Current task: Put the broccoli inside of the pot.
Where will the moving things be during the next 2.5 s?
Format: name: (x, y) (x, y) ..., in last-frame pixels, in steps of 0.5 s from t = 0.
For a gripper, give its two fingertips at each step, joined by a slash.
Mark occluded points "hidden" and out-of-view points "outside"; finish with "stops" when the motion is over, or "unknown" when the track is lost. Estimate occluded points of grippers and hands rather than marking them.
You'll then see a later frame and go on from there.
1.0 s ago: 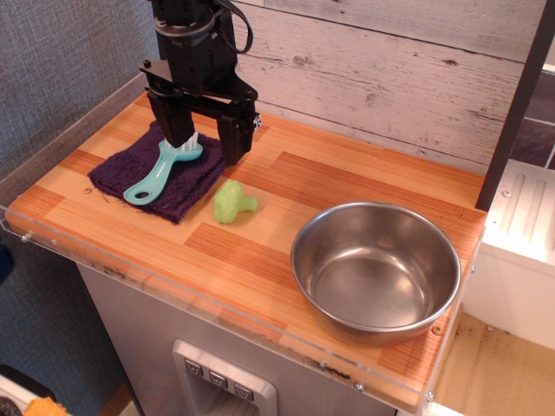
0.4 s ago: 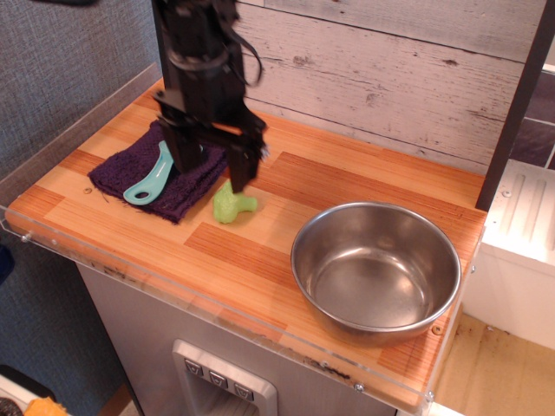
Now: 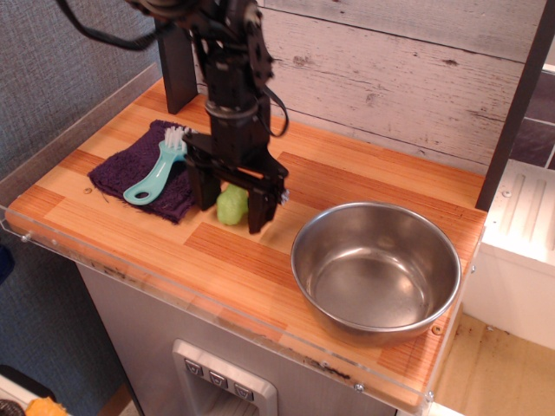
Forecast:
green toy broccoli: (236, 205) (243, 198) (305, 154) (364, 227) (344, 276) (359, 263)
black robot gripper: (207, 208)/(256, 231) (220, 207)/(254, 225) (281, 164)/(318, 186) (334, 197)/(374, 238) (309, 191)/(358, 235) (234, 149)/(291, 180)

